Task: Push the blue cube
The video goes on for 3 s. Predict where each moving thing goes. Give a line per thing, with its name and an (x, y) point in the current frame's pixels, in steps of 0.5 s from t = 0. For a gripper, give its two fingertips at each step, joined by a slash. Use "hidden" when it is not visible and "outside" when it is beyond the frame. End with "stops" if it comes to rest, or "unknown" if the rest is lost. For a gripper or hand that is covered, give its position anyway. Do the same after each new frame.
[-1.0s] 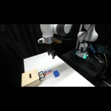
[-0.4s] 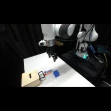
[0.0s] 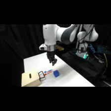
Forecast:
robot gripper: (50, 63)/(53, 66) (55, 69)/(56, 70) (57, 72)/(58, 73) (57, 73)/(58, 73) (56, 69)/(57, 70) (53, 63)/(55, 64) (51, 56)/(55, 59)

